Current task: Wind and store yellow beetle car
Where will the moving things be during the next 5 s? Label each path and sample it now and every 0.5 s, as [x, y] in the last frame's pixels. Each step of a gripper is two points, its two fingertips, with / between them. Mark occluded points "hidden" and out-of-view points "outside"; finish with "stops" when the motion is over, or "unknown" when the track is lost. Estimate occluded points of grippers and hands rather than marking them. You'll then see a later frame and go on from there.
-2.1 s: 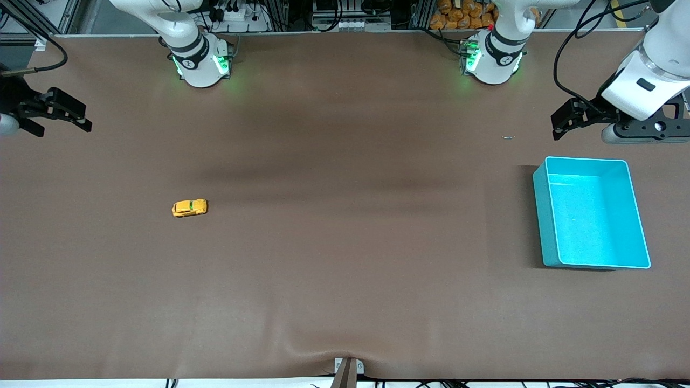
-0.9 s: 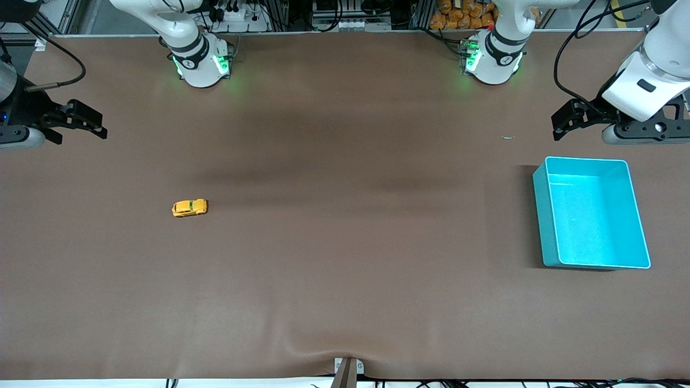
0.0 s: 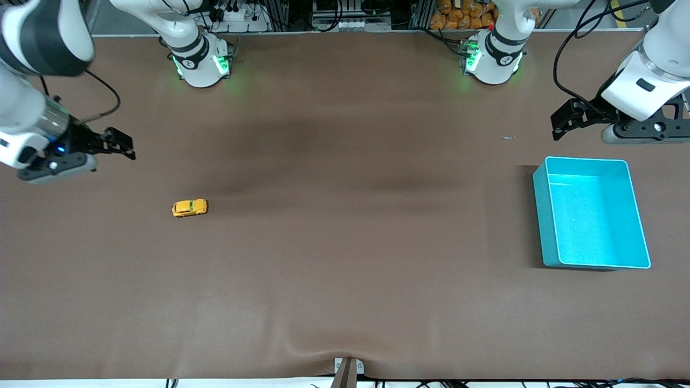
yellow beetle toy car: [190, 208] [190, 208] [190, 208] [190, 208] [190, 208] [189, 209] [189, 209] [186, 209] [182, 209] [176, 210] [167, 210]
robot's right gripper: [97, 168]/[133, 157] [125, 180]/[155, 164] [138, 192]/[161, 169] [158, 211]/[172, 185] [179, 218]/[186, 192] [185, 220]/[188, 196] [186, 215]/[188, 202] [186, 215]/[188, 203] [182, 215]/[184, 203] [175, 215]/[177, 203] [165, 216]/[167, 203]

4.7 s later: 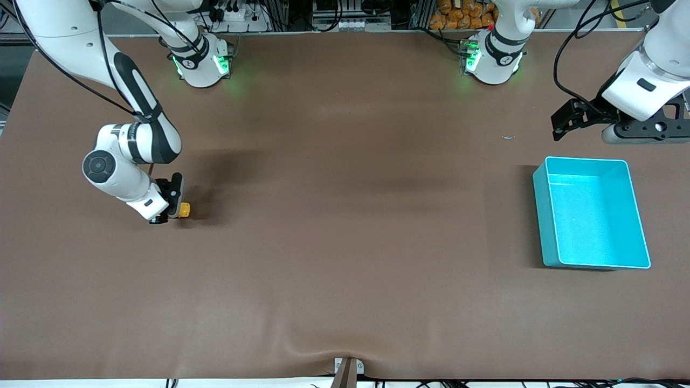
yellow beetle toy car: [172, 210] [162, 210] [155, 210] [145, 211] [140, 211] [199, 209] [285, 206] [425, 193] [499, 183] [515, 180] [515, 180]
robot's left gripper: [556, 137]/[601, 137] [558, 137]/[603, 137] [550, 136]/[595, 137] [551, 137]/[596, 137] [553, 138]/[598, 137] [556, 139]/[600, 137] [554, 139]/[597, 136] [539, 140]/[574, 126] [543, 143]/[571, 124] [550, 151]/[568, 125] [537, 165]/[545, 136]
robot's right gripper: [170, 216]/[172, 203] [160, 216]/[162, 204] [152, 216]/[154, 204] [142, 217]/[144, 204] [133, 217]/[135, 204] [125, 220]/[130, 194] [115, 214]/[121, 187] [115, 213]/[121, 187] [113, 213]/[120, 186] [96, 220]/[111, 193] [62, 215]/[91, 190]

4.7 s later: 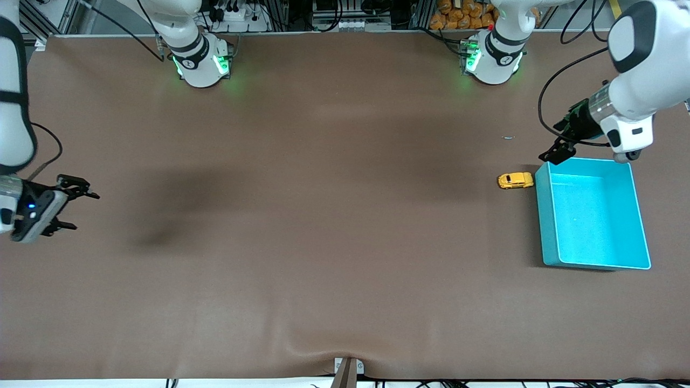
robot's left gripper: [543, 158]/[555, 130] [531, 168]/[536, 139] [523, 176]/[527, 148] [528, 179]/[528, 151] [522, 180]/[523, 154] [520, 181]/[520, 155] [517, 187]/[516, 161] [520, 189]/[520, 164] [517, 186]/[517, 171] [515, 187]/[515, 175] [512, 189]/[514, 177]
robot's right gripper: [75, 225]/[96, 197] [51, 199]/[85, 181] [27, 177]/[66, 174] [21, 162]/[66, 162] [16, 165]/[62, 165] [26, 157]/[71, 155] [34, 149]/[78, 144] [38, 137]/[82, 132] stops

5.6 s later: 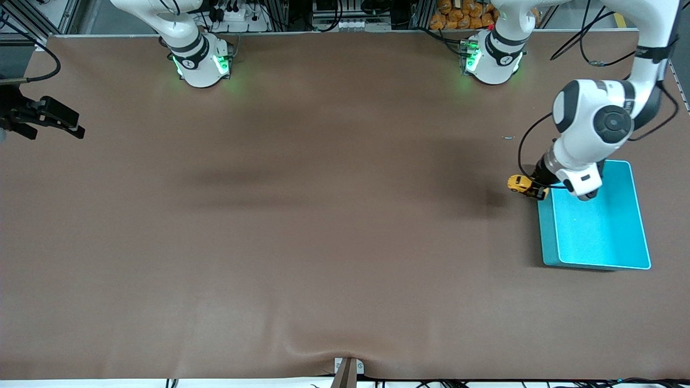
yellow beetle toy car: [527, 186] [558, 193] [583, 198] [606, 203] [618, 206] [613, 208] [603, 211] [592, 213] [583, 215] [577, 216] [577, 217]
robot's left gripper: [528, 193]/[532, 180] [556, 201]/[563, 188] [583, 203]/[592, 191] [598, 208]/[612, 199] [609, 210]/[626, 206] [605, 210]/[623, 209] [600, 216]/[616, 216] [578, 217]/[594, 217] [575, 215]/[590, 216] [569, 217]/[584, 218] [570, 217]/[584, 217]
robot's right gripper: [37, 135]/[81, 134] [37, 135]/[80, 134] [29, 135]/[73, 135] stops

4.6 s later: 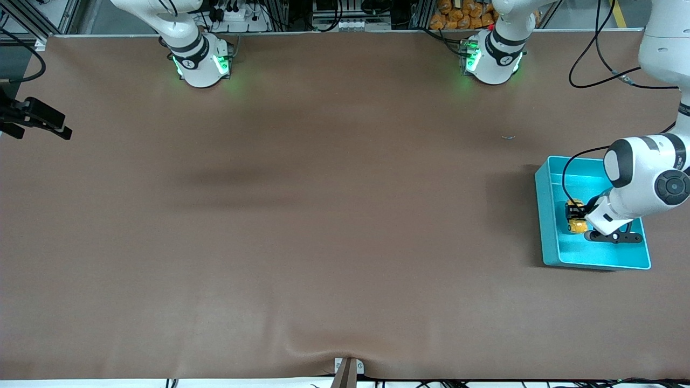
robot's left gripper: [569, 217]/[583, 218] [570, 217]/[584, 217] [566, 218]/[591, 218] [573, 222]/[604, 221] [593, 208]/[629, 205] [593, 184]/[633, 182] [552, 152]/[594, 152] [558, 131]/[600, 129] [551, 124]/[594, 123] [558, 124]/[603, 126] [558, 123]/[603, 125]

